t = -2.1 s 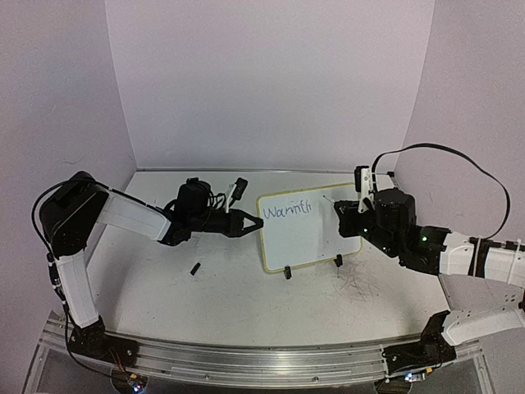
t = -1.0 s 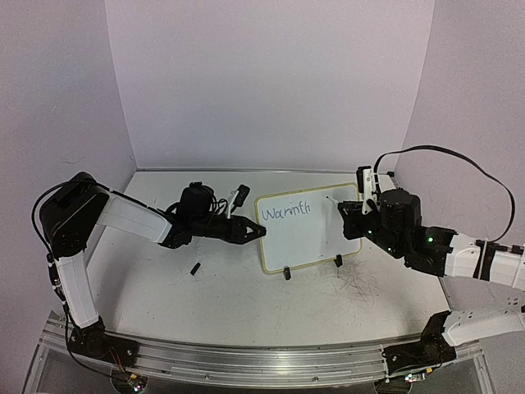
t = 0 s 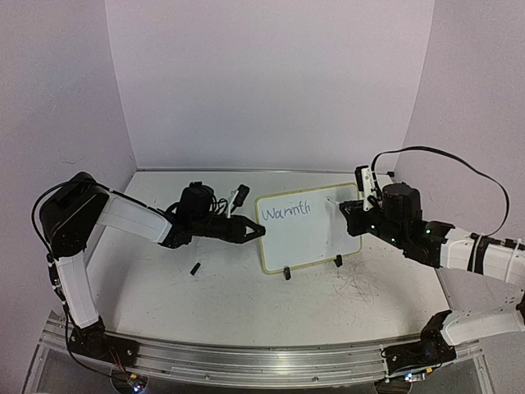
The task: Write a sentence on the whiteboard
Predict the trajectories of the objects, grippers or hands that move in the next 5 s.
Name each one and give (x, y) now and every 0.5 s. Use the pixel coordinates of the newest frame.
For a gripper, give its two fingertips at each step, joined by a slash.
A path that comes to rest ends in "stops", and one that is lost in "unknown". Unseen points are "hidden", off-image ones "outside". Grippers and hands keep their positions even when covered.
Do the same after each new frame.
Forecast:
white marker pen: (341, 204) (334, 204) (332, 204) (332, 203) (333, 202) (333, 201) (331, 204) (331, 206) (331, 207) (332, 211) (332, 213)
robot's right gripper: (341, 206)/(345, 205) (333, 204)/(336, 203) (332, 205)/(335, 204) (330, 202)/(333, 202) (331, 204)/(334, 203) (332, 201)/(335, 201) (331, 204)/(334, 203) (330, 206)/(334, 206) (330, 207)/(333, 206) (331, 212)/(334, 212) (331, 214)/(334, 214)

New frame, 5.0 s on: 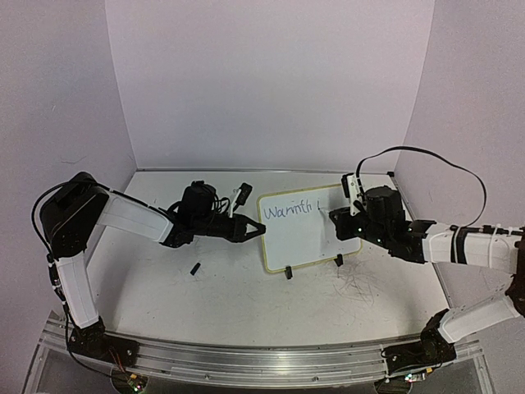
white marker pen: (332, 213) (335, 208) (335, 206) (334, 207) (334, 209) (336, 214) (336, 210) (337, 206) (339, 208) (345, 205) (345, 201)
robot's right gripper: (331, 214)/(334, 214) (335, 208)/(338, 208) (334, 207)/(337, 206) (334, 207)/(337, 207) (335, 211)/(338, 211) (335, 215)/(338, 214) (335, 210)/(338, 209) (337, 205)/(340, 205) (339, 208)/(342, 208) (339, 212)/(342, 212) (345, 201)/(348, 200)

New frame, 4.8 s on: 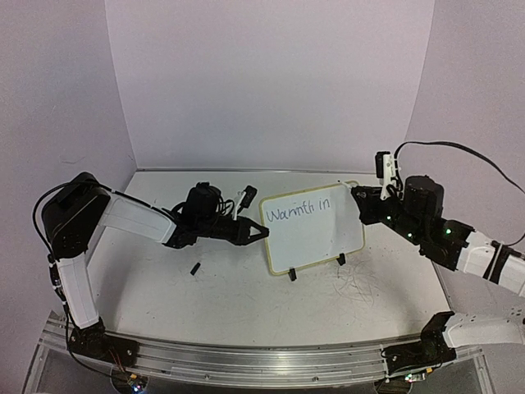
white marker pen: (354, 190) (332, 216) (315, 232) (307, 234) (303, 231) (299, 235) (298, 235) (298, 234) (297, 237) (298, 245) (298, 247)
robot's right gripper: (352, 191)/(355, 191) (333, 217)/(336, 216) (309, 240)/(312, 238) (306, 236)/(309, 235) (303, 231)/(306, 229) (298, 238)/(300, 236) (299, 235)/(302, 234) (298, 234)/(301, 233) (296, 236)/(299, 234) (295, 240)/(298, 238) (296, 254)/(299, 252)

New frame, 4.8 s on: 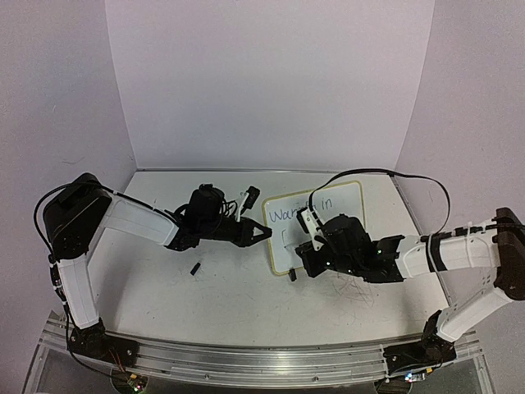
white marker pen: (298, 249) (298, 244) (298, 236) (298, 234) (296, 234) (297, 239) (297, 244) (297, 251) (295, 253) (295, 243) (296, 242)
robot's right gripper: (297, 251)/(300, 249) (296, 250)/(299, 248) (298, 236)/(301, 235) (298, 234)/(301, 233) (296, 236)/(299, 234) (296, 238)/(300, 236) (298, 245)/(301, 244) (297, 252)/(300, 251) (296, 254)/(299, 253) (294, 243)/(297, 242) (296, 244)/(299, 242)

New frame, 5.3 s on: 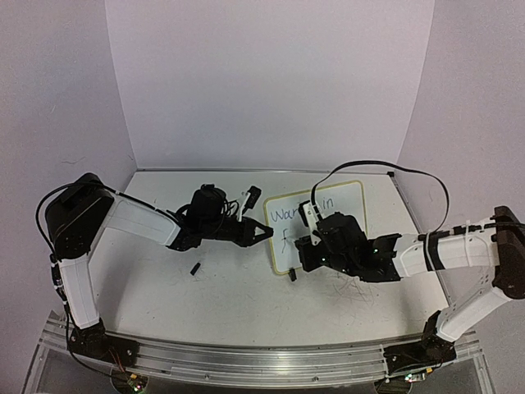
white marker pen: (297, 242) (308, 227) (301, 235) (301, 238) (302, 239) (303, 240) stops
robot's right gripper: (298, 243)/(301, 242) (308, 226)/(311, 225) (300, 236)/(303, 234) (301, 239)/(304, 238) (302, 240)/(305, 238) (302, 242)/(305, 240) (301, 241)/(304, 239) (302, 242)/(305, 240) stops

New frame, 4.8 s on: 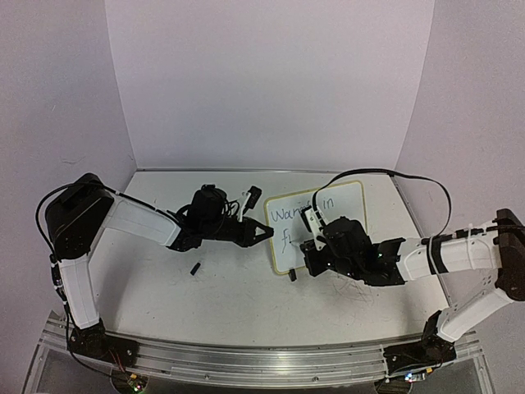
white marker pen: (303, 245) (303, 243) (304, 242) (304, 240) (305, 239) (305, 236) (306, 235) (307, 237) (308, 240) (309, 243) (310, 246)
robot's right gripper: (303, 246)/(306, 245) (302, 244)/(305, 242) (302, 240)/(305, 238) (308, 235)/(312, 234) (305, 240)/(308, 238) (305, 237)/(308, 236) (306, 236)/(309, 235) (307, 236)/(310, 235) (307, 239)/(310, 238) (306, 239)/(310, 238) (310, 247)/(313, 246)

